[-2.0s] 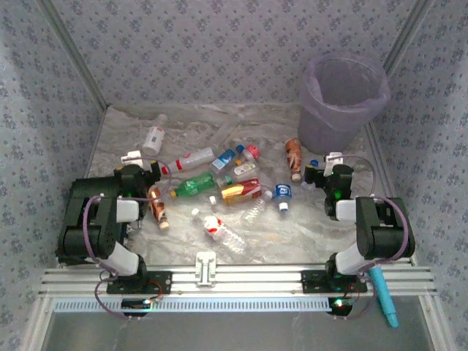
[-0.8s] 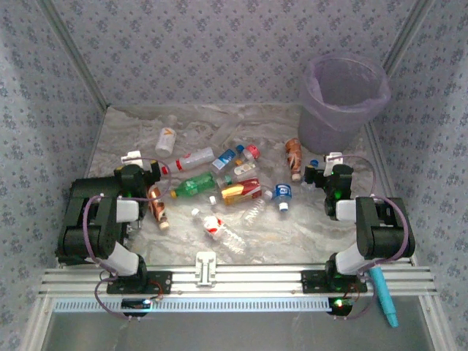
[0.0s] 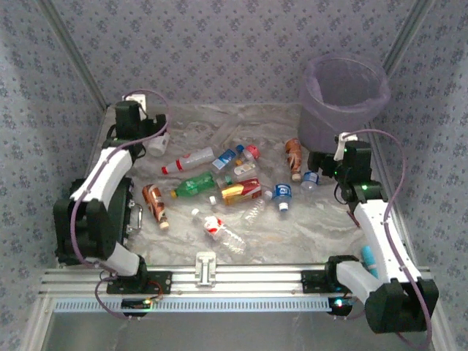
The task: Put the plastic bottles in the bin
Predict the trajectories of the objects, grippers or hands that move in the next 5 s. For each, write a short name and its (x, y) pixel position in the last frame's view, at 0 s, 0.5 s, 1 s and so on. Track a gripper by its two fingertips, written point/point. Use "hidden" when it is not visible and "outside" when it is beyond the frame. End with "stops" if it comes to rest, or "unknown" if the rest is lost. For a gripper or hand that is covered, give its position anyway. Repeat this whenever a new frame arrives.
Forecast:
white-labelled bottle: (161, 137) (161, 137) (179, 135) (197, 134) (217, 135) (238, 141) (252, 143) (305, 89) (340, 72) (342, 92) (344, 113)
bin with purple liner: (341, 102) (341, 102) (341, 102) (341, 102) (341, 102) (341, 102) (341, 102) (341, 102) (341, 103) (341, 105) (344, 123)
blue-capped water bottle: (310, 178) (310, 178) (310, 178) (310, 178) (310, 178) (310, 178) (310, 178) (310, 178) (310, 178) (310, 178) (305, 191)
robot's left gripper: (131, 121)/(159, 119) (151, 142)/(174, 141) (158, 148)/(172, 147) (166, 139)/(181, 138) (219, 165)/(232, 168) (239, 161)/(251, 166) (236, 157)/(256, 162) (192, 171)/(217, 171) (162, 191)/(185, 183) stops
robot's right gripper: (314, 155)/(342, 158) (298, 184)/(324, 185) (297, 181)/(323, 182) (284, 167)/(305, 167) (253, 135)/(272, 138) (243, 134)/(258, 138) (250, 129)/(260, 132) (312, 69)/(328, 70) (336, 65)/(352, 67) (337, 94)/(352, 95) (335, 117)/(350, 119)

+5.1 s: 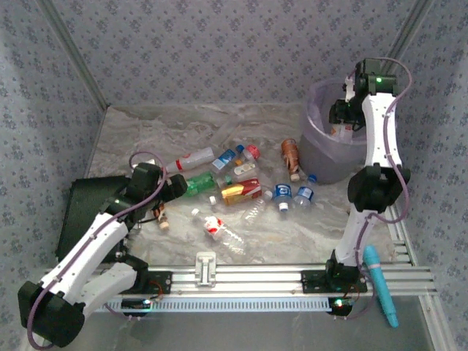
white-labelled bottle: (344, 117) (341, 117) (338, 128) hidden hidden hidden hidden hidden hidden hidden hidden
brown coffee bottle: (156, 205) (156, 205) (156, 205) (156, 205) (156, 205) (156, 205) (178, 179) (205, 156) (226, 146) (269, 122) (327, 103)
robot's left gripper: (158, 193)/(181, 182) (151, 198)/(175, 188) (148, 210)/(172, 200) (145, 218)/(169, 206) (151, 218)/(172, 207) (156, 219)/(166, 213) (172, 187)/(180, 183) (225, 169)/(230, 168) (237, 161)/(241, 161) (226, 166)/(241, 164) (189, 179)/(209, 172)
robot's right gripper: (335, 121)/(351, 123) (336, 114)/(352, 115) (322, 136)/(341, 135) (322, 130)/(346, 131) (337, 101)/(366, 104) (301, 126)/(327, 127) (261, 138)/(282, 135) (229, 142)/(245, 142) (226, 143)/(235, 144) (252, 119)/(263, 118) (335, 88)/(348, 92)

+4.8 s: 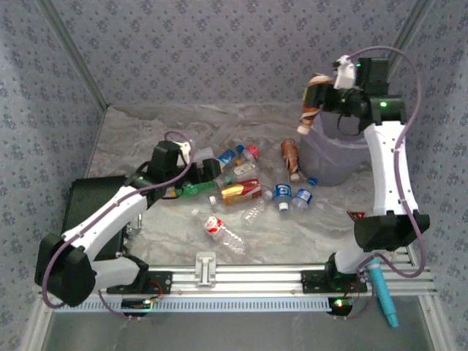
brown coffee bottle: (313, 101) (349, 106) (344, 123) hidden hidden hidden hidden hidden hidden hidden hidden
clear bottle with red and white label: (221, 233) (221, 233) (221, 233) (221, 233) (221, 233) (221, 233) (221, 233) (221, 233) (222, 207) (223, 181) (224, 168)
robot's left gripper: (201, 173)/(220, 168) (184, 185)/(205, 179) (182, 188)/(204, 182) (181, 195)/(203, 188) (187, 208)/(210, 198) (198, 225)/(218, 208) (202, 231)/(217, 214) (204, 231)/(215, 218) (208, 192)/(220, 183) (213, 160)/(221, 153) (218, 152)/(225, 145)
robot's right gripper: (306, 95)/(318, 98) (344, 98)/(358, 101) (336, 125)/(349, 128) (330, 141)/(347, 144) (331, 136)/(352, 139) (339, 109)/(365, 115) (327, 115)/(354, 119) (305, 126)/(328, 126) (266, 153)/(282, 149) (231, 171)/(245, 166) (222, 173)/(235, 169)

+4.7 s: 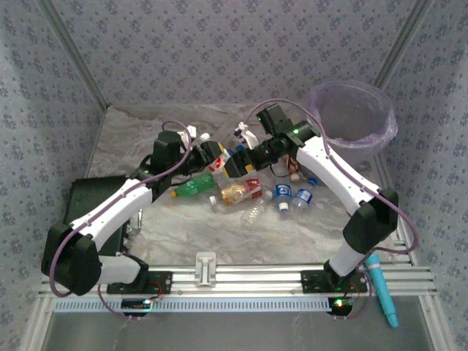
clear bottle with red and white label: (223, 171) (225, 166) (247, 148) (299, 109) (337, 93) (343, 115) (336, 133) (336, 141) stops
robot's left gripper: (215, 156)/(223, 149) (219, 148)/(225, 142) (217, 149)/(226, 137) (194, 159)/(209, 147) (199, 179)/(220, 171) (202, 181)/(224, 176) (206, 180)/(228, 178) (213, 188)/(237, 190) (234, 200)/(256, 207) (243, 210)/(261, 219) (244, 216)/(258, 223)
robot's right gripper: (225, 174)/(239, 169) (220, 173)/(232, 170) (224, 170)/(233, 168) (263, 126)/(274, 124) (341, 95)/(356, 97) (336, 124)/(350, 125) (325, 141)/(346, 143) (326, 135)/(351, 137) (332, 119)/(359, 124) (309, 133)/(332, 138) (299, 149)/(319, 155)

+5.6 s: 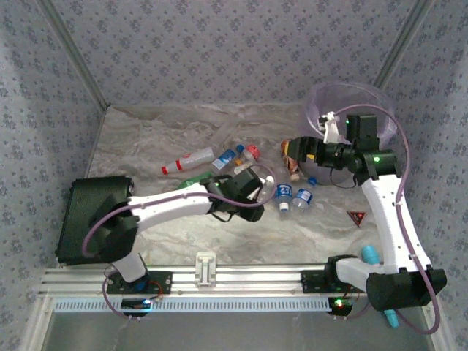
clear unlabelled bottle: (260, 197) (244, 173) (241, 166) (243, 160) (286, 125) (322, 111) (340, 116) (346, 132) (347, 143) (348, 148) hidden
robot's left gripper: (247, 207)/(258, 212) (234, 185)/(244, 188) (238, 175)/(247, 178) (233, 173)/(251, 179) (222, 180)/(244, 186) (213, 186)/(236, 189) (209, 187)/(231, 190) (203, 194)/(227, 196) (203, 194)/(227, 196) (206, 186)/(231, 194) (214, 185)/(233, 199)
robot's right gripper: (287, 149)/(305, 153) (249, 146)/(264, 152) (231, 155)/(243, 159) (234, 151)/(243, 153) (272, 110)/(284, 109) (340, 88)/(355, 90) (344, 111)/(356, 111) (340, 137)/(356, 138) (336, 137)/(361, 138) (342, 111)/(372, 115) (309, 130)/(334, 134)

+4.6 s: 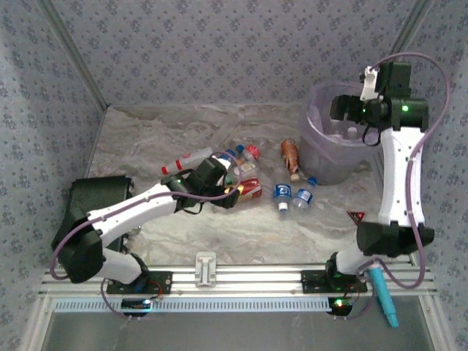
red and gold bottle: (238, 192) (238, 192) (241, 192) (244, 191) (242, 184) (239, 175) (235, 167) (271, 143) (316, 114) (348, 97) (339, 114)
robot's left gripper: (208, 184)/(233, 194) (215, 185)/(233, 200) (223, 192)/(236, 204) (229, 196)/(240, 206) (222, 189)/(235, 197) (225, 179)/(238, 184) (228, 175)/(240, 180) (223, 175)/(244, 183) (221, 176)/(242, 184) (215, 177)/(236, 185) (212, 184)/(234, 190)
robot's right gripper: (337, 110)/(367, 114) (308, 132)/(333, 136) (305, 145)/(328, 148) (303, 147)/(326, 149) (286, 146)/(305, 147) (239, 149)/(259, 150) (231, 152)/(244, 154) (240, 139)/(253, 140) (321, 84)/(339, 87) (348, 84)/(366, 91) (326, 115)/(340, 121)

